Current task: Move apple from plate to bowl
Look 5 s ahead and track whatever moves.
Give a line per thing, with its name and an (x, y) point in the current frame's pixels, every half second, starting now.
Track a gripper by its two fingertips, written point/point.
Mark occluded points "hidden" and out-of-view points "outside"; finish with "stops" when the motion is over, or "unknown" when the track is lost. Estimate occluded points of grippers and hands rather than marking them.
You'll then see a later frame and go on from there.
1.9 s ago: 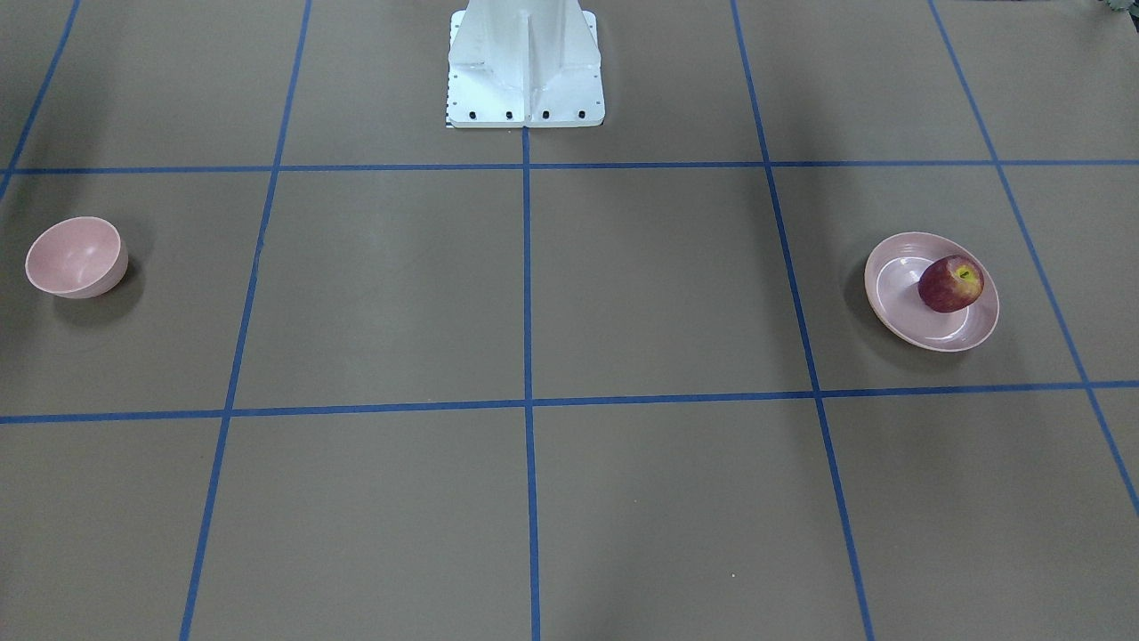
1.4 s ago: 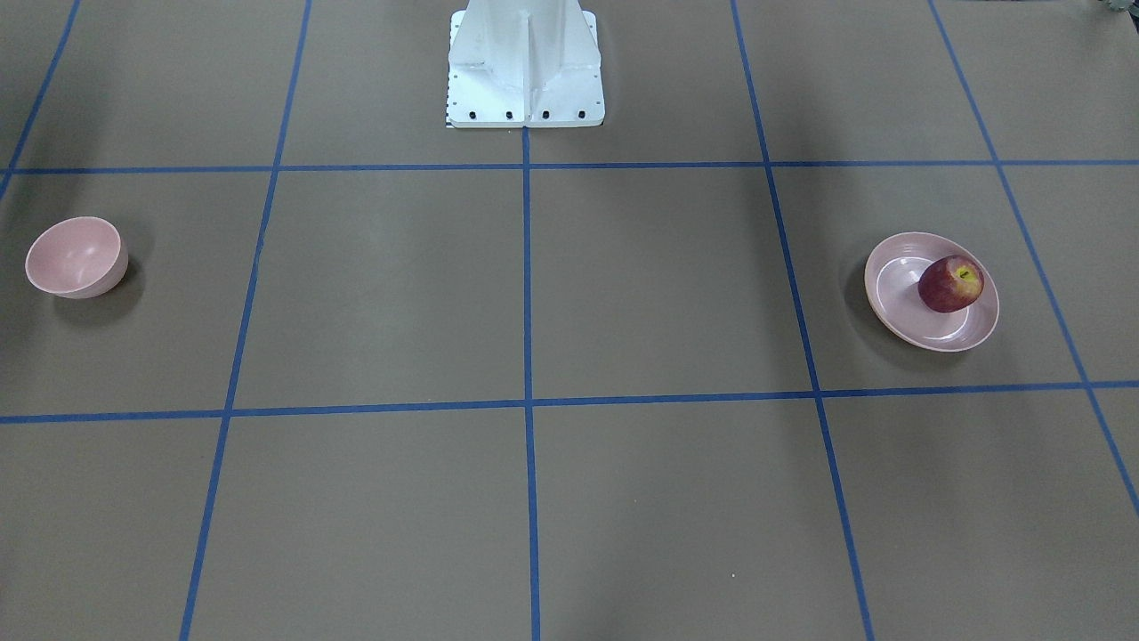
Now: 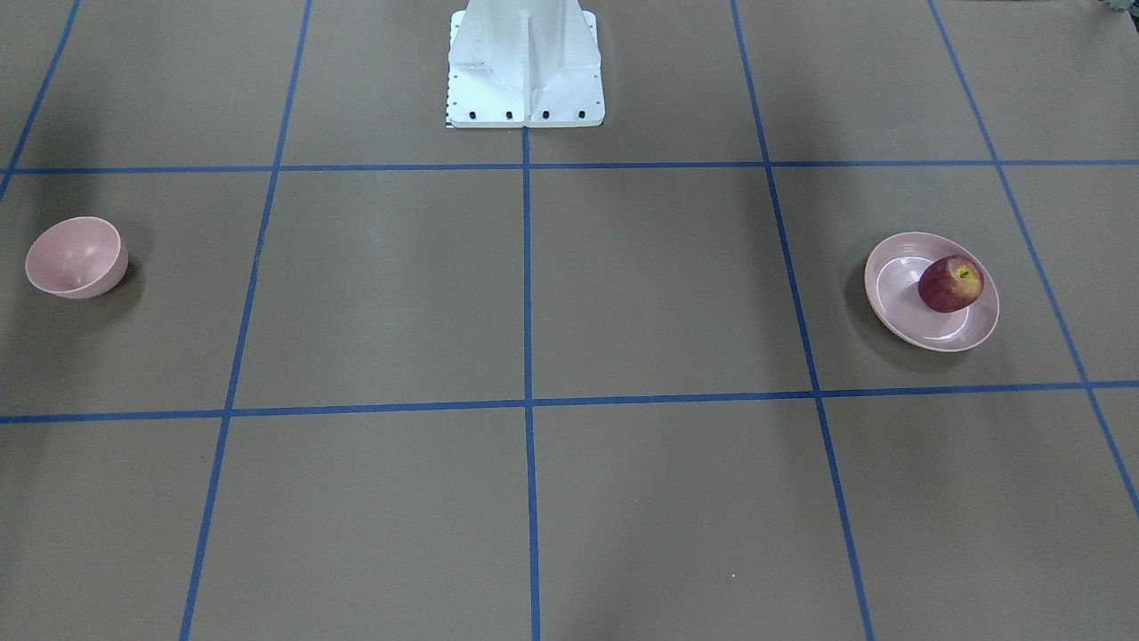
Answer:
small pink bowl: (77, 258) (77, 258) (77, 258) (77, 258) (92, 265) (131, 282) (171, 299) (313, 298) (465, 294) (524, 274) (532, 271)
robot's right gripper: outside outside (43, 249)/outside (72, 257)/(34, 265) (64, 265)/(48, 268) (71, 272)/(69, 273) (138, 311)/(136, 312) (289, 322)/(286, 322) (429, 299)/(426, 300) (492, 272)/(489, 272) (498, 268)/(495, 268)

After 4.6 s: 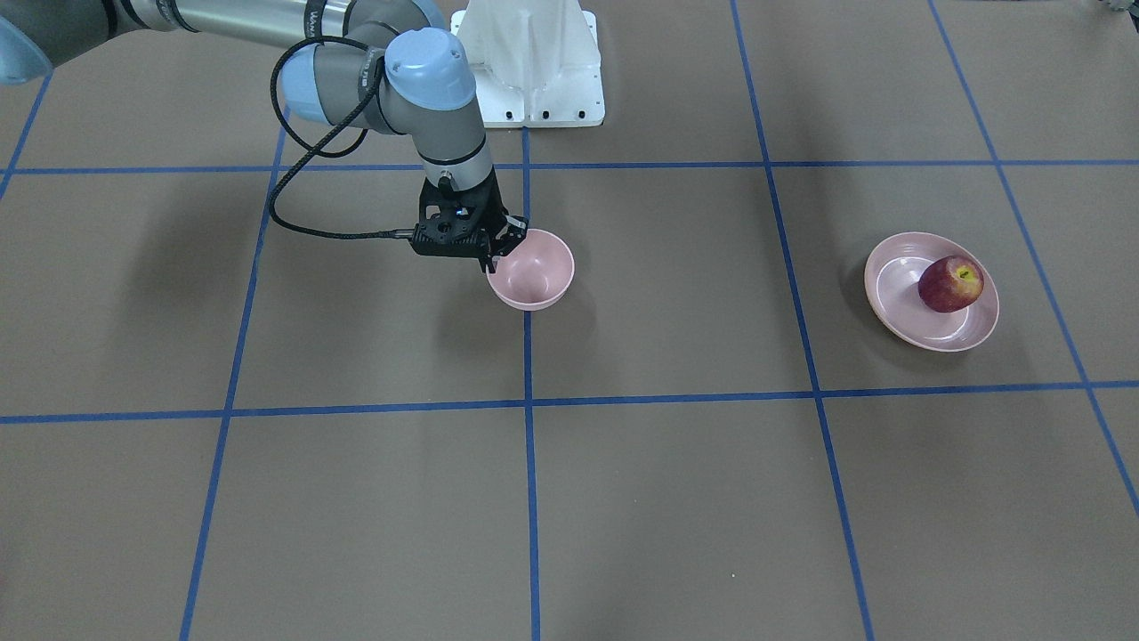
robot's left gripper: outside outside outside outside outside outside/(1086, 226) (1068, 265)/(1002, 245) (1011, 285)/(950, 267) (991, 291)/(933, 274) (980, 299)/(923, 281) (963, 301)/(914, 284)
robot's right gripper: (494, 270)/(491, 270) (498, 268)/(496, 268) (512, 269)/(479, 268) (437, 307)/(368, 308) (190, 352)/(110, 367) outside outside outside stops

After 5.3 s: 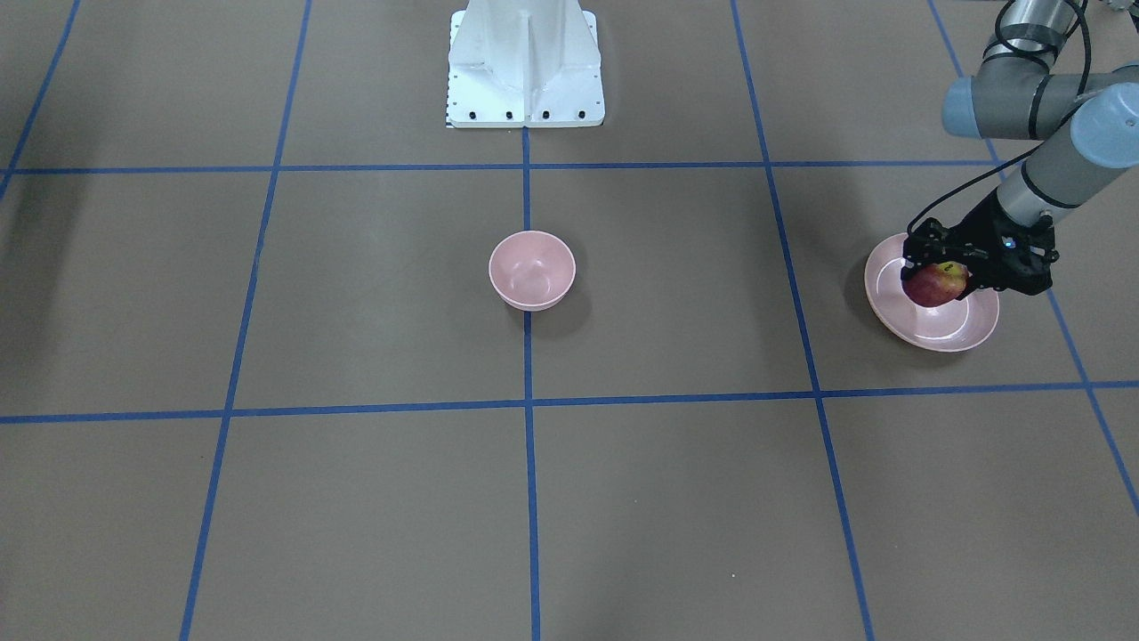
red apple: (934, 280) (795, 272) (656, 264) (547, 259) (539, 264) (532, 269) stops
robot's left gripper: (954, 296)/(904, 279) (877, 275)/(821, 264) (678, 249)/(621, 249) (568, 270)/(512, 275) (551, 263)/(498, 267) (553, 267)/(497, 270) (557, 266)/(496, 268) (629, 248)/(563, 244) (832, 238)/(763, 229) (1077, 215)/(1001, 203) outside

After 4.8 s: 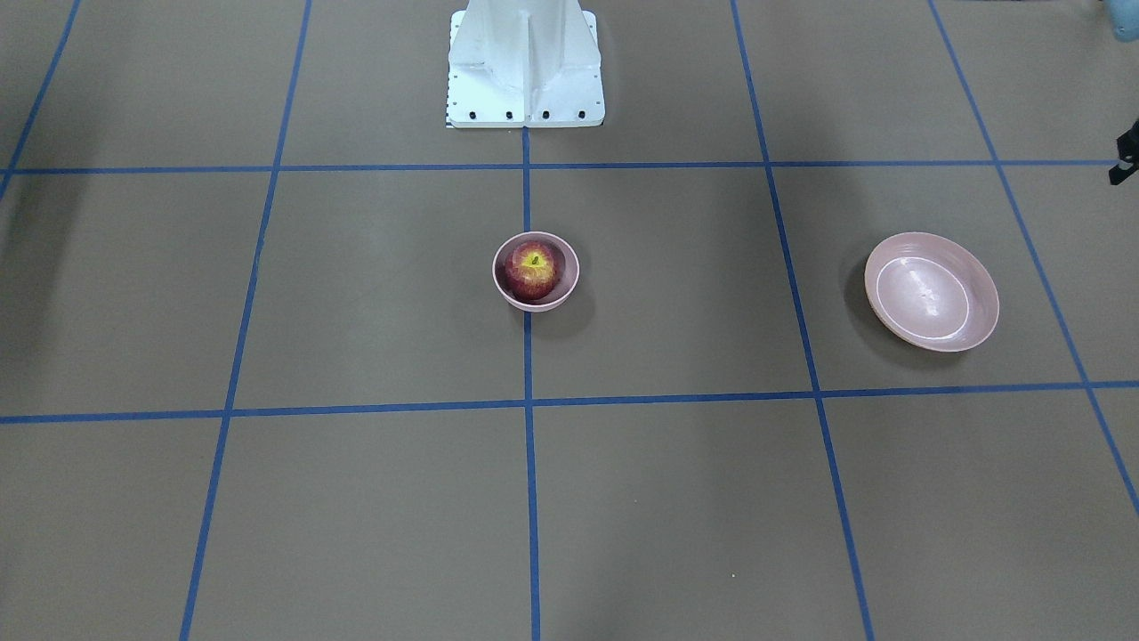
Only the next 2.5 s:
robot's left gripper: outside/(1114, 180) outside stops

